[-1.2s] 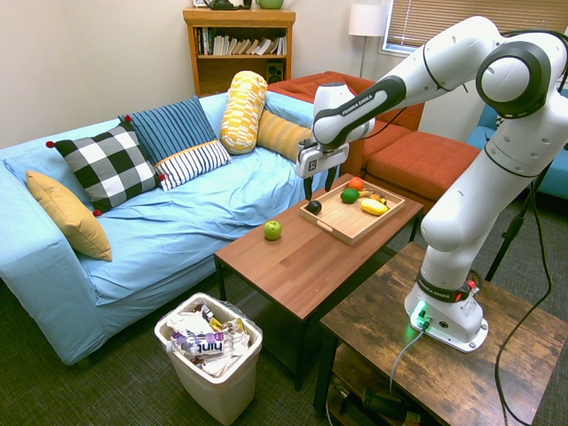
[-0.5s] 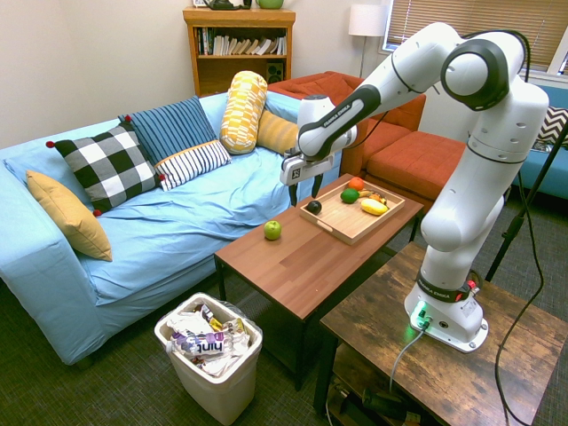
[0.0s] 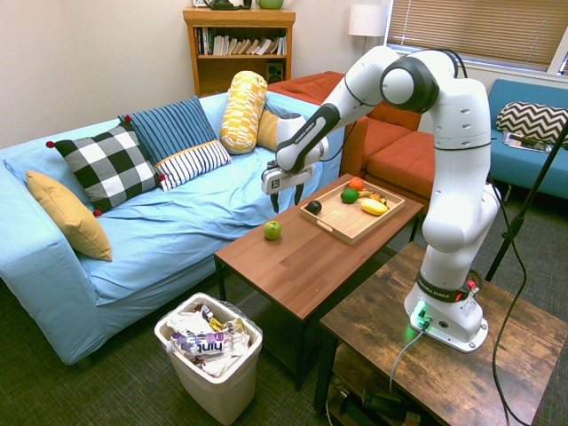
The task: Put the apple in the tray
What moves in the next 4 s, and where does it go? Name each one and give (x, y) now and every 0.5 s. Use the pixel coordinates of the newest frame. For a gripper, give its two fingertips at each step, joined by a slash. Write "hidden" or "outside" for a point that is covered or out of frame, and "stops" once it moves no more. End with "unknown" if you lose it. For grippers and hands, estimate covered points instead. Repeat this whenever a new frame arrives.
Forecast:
green apple: (272, 231) (272, 231) (272, 231) (272, 231) (273, 227) (287, 202) (308, 206) (330, 210) (348, 214)
robot gripper: (277, 213)/(296, 204) (265, 225)/(285, 216) (265, 230)/(286, 222) (265, 237)/(283, 229) (266, 232)/(282, 225) (279, 206)/(296, 201) (300, 209)/(317, 206) (322, 213)/(338, 211) (340, 216)/(357, 216)

